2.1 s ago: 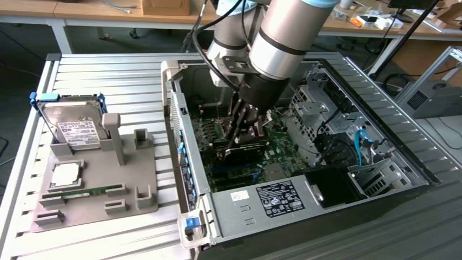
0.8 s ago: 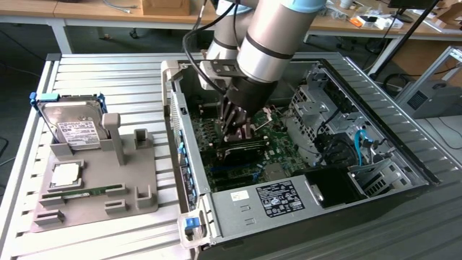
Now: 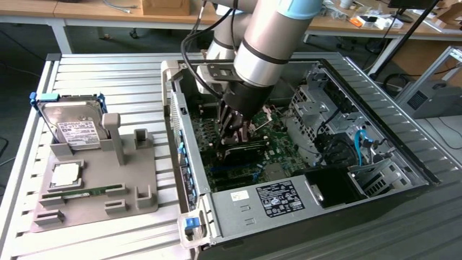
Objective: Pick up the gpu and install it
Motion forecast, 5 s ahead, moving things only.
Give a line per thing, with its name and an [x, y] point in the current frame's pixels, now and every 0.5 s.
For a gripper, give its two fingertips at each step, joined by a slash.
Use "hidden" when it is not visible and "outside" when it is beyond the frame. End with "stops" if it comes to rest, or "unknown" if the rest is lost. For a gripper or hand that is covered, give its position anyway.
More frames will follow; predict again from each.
gripper: [233, 148]/[233, 148] [232, 149]/[232, 149] [232, 150]/[232, 150] [230, 150]/[230, 150] [229, 149]/[229, 149] [230, 147]/[230, 147] [229, 144]/[230, 144] [224, 145]/[224, 145] [222, 143]/[222, 143] [216, 141]/[216, 141] [210, 141]/[210, 141]

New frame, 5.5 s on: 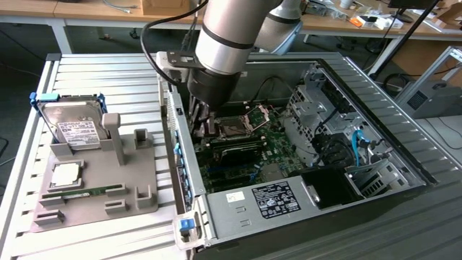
gripper: [205, 142]/[205, 142] [205, 143]/[205, 143] [207, 143]/[207, 143] [206, 144]/[207, 144] [207, 147]/[207, 147] [207, 148]/[207, 148] [208, 148]/[208, 148] [209, 149]/[209, 149] [212, 148]/[212, 149] [215, 148]/[215, 148] [216, 149]/[216, 149]

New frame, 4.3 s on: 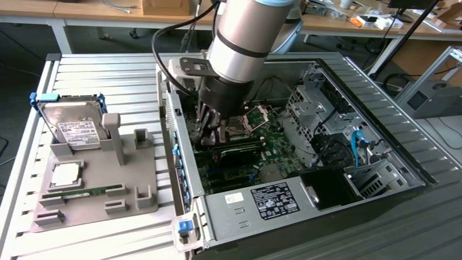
gripper: [214, 148]/[214, 148] [215, 149]/[215, 149] [217, 149]/[217, 149] [217, 151]/[217, 151] [217, 152]/[217, 152] [217, 153]/[217, 154] [217, 154]/[217, 154] [217, 154]/[217, 154] [219, 151]/[219, 151] [227, 150]/[228, 150] [233, 149]/[233, 149]

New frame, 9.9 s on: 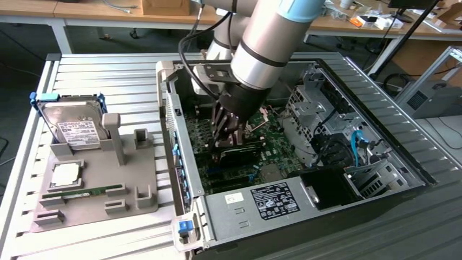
gripper: [227, 150]/[227, 151] [226, 152]/[226, 152] [226, 153]/[226, 153] [225, 154]/[225, 154] [225, 154]/[225, 154] [227, 148]/[227, 148] [237, 146]/[237, 147] [246, 145]/[246, 145] [249, 144]/[249, 144] [257, 144]/[257, 145] [262, 144]/[263, 144]

